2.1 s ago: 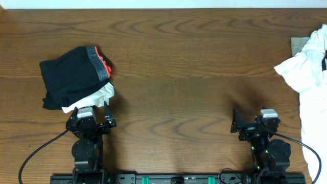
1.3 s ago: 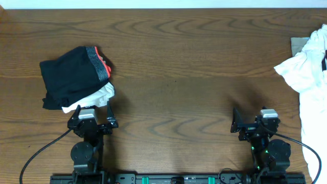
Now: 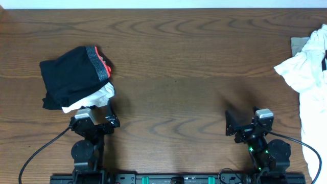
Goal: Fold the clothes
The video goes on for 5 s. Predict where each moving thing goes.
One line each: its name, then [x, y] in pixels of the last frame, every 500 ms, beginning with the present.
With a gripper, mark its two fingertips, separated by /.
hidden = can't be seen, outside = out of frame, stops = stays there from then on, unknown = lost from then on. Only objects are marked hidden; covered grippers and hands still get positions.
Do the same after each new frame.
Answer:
white PUMA t-shirt: [316, 95] [316, 95] [316, 95] [316, 95] [316, 95] [316, 95] [314, 95] [296, 96] [262, 100] [246, 103] [246, 103]
grey-khaki garment: [317, 77] [317, 77] [317, 77] hidden hidden hidden hidden hidden [311, 82] [308, 83] [308, 83]
robot's left gripper: [86, 107]/[110, 102] [103, 104]/[125, 102] [94, 100]/[119, 92] [98, 106]/[123, 98] [97, 111]/[122, 103] [97, 111]/[122, 103] [97, 111]/[122, 103] [94, 107]/[120, 99] [80, 95]/[109, 89] [77, 99]/[107, 92] [78, 100]/[108, 93]
robot's right gripper: [226, 112]/[250, 107] [219, 117]/[242, 108] [215, 92]/[236, 90] [250, 63]/[276, 72] [275, 53]/[293, 65] [270, 61]/[285, 70] [277, 67]/[277, 67] [227, 35]/[227, 35] [143, 86]/[145, 85] [177, 67]/[188, 65] [277, 68]/[294, 80]

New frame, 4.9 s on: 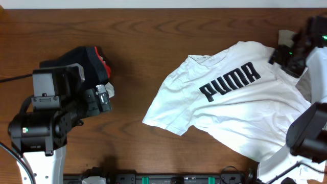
white PUMA t-shirt: [246, 103] [246, 103] [246, 103] [248, 103] [248, 103] [248, 103] [248, 103] [244, 103] [222, 104] [208, 105] [208, 105]
grey-khaki garment: [308, 83] [308, 83] [308, 83] [312, 88] [312, 88] [312, 88] [312, 88] [310, 89] [303, 96] [299, 100] [303, 107]
robot's left gripper: [78, 100]/[107, 93] [80, 102]/[109, 95] [82, 99]/[110, 92] [84, 98]/[113, 93] [125, 87]/[149, 94] [136, 93]/[157, 98] [149, 100]/[167, 107] [159, 109]/[159, 109] [121, 98]/[121, 98] [102, 102]/[103, 102] [102, 103]/[102, 103]
robot's right gripper: [270, 62]/[286, 71] [306, 84]/[317, 96] [312, 97]/[320, 107] outside [325, 61]/outside [303, 26]/[313, 35] [274, 27]/[287, 32] [274, 28]/[287, 34] [272, 36]/[287, 41] [263, 70]/[266, 72] [274, 100]/[274, 100]

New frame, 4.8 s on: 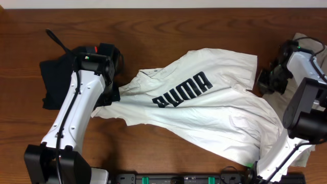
white PUMA t-shirt: [208, 105] [208, 105] [207, 106] [207, 106] [207, 106] [207, 106] [198, 103] [179, 94] [172, 90] [172, 90] [187, 86]
grey-khaki garment: [298, 101] [312, 117] [313, 129] [314, 133] [314, 133] [314, 133] [314, 133] [309, 133] stops
robot's left gripper: [102, 103]/[102, 103] [102, 103]/[102, 103] [100, 103]/[103, 103] [102, 87]/[110, 86] [155, 63]/[167, 69] [169, 68]/[178, 76] [166, 64]/[166, 65] [123, 55]/[125, 55] [114, 42]/[127, 42] [98, 50]/[116, 51] [95, 58]/[115, 59]
robot's right gripper: [261, 93]/[261, 93] [304, 116]/[304, 116] [308, 93]/[311, 96] [245, 62]/[252, 66] [235, 61]/[245, 65] [242, 54]/[255, 58] [242, 56]/[255, 60] [231, 61]/[249, 63] [235, 87]/[251, 88] [244, 105]/[257, 108] [255, 93]/[255, 93]

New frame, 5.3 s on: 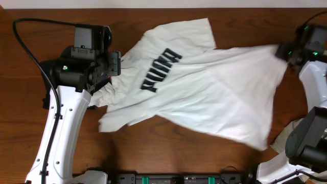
white PUMA t-shirt: [197, 83] [216, 74] [216, 74] [216, 74] [213, 75] [197, 85] [193, 87] [193, 87] [191, 87] [183, 83] [180, 82]
robot's left gripper: [95, 58]/[115, 59] [95, 59]/[115, 60] [124, 65]/[138, 68] [136, 91]/[148, 95] [134, 105]/[135, 105] [113, 119]/[113, 119] [119, 71]/[136, 71] [136, 54]/[151, 58] [131, 57]/[132, 57] [102, 58]/[116, 57] [99, 40]/[119, 38]
robot's right gripper: [287, 47]/[287, 47] [290, 36]/[313, 46] [259, 58]/[271, 64] [249, 62]/[261, 68] [249, 63]/[261, 69] [248, 65]/[260, 71] [248, 65]/[261, 71] [236, 66]/[255, 73] [235, 66]/[253, 73] [238, 74]/[257, 80] [263, 84]/[278, 92]

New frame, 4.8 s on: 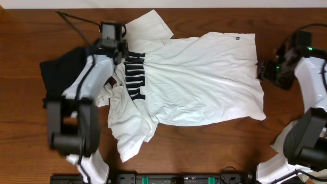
white PUMA t-shirt: [180, 82] [180, 82] [182, 81] [185, 80] [186, 80] [186, 80] [186, 80] [186, 80] [186, 80] [186, 78] [186, 76]
robot's left gripper: [101, 46]/[120, 45] [98, 48]/[121, 47] [96, 57]/[119, 56] [94, 73]/[120, 74] [94, 98]/[117, 97] [78, 130]/[106, 124] [101, 137]/[124, 127] [115, 145]/[135, 133] [129, 148]/[130, 147] [132, 121]/[133, 120] [127, 114]/[127, 114]
robot's right gripper: [259, 78]/[274, 85] [256, 97]/[263, 101] [271, 91]/[271, 91] [271, 83]/[288, 92] [265, 77]/[279, 86] [277, 73]/[299, 86] [265, 88]/[285, 101] [264, 87]/[284, 100] [264, 86]/[284, 99] [256, 100]/[271, 111] [258, 99]/[270, 111]

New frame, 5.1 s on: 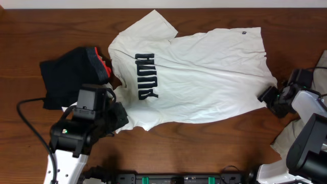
white PUMA t-shirt: [186, 76] [186, 76] [193, 85] [196, 88] [196, 87] [195, 86] [195, 86] [195, 86] [195, 86] [195, 85] [198, 84]
robot's left gripper: [124, 114]/[124, 114] [113, 112]/[113, 112] [106, 113]/[107, 112] [105, 114]/[106, 114] [112, 106]/[112, 106] [119, 92]/[120, 92] [125, 84]/[126, 83] [124, 85]/[126, 85] stops
robot's right gripper: [260, 98]/[270, 108] [268, 102]/[268, 102] [300, 101]/[300, 101] [298, 100]/[299, 101] [291, 100]/[291, 101] [287, 91]/[289, 92] [275, 90]/[281, 95] [263, 110]/[273, 119] [267, 118]/[267, 118] [275, 100]/[275, 100] [276, 78]/[286, 88]

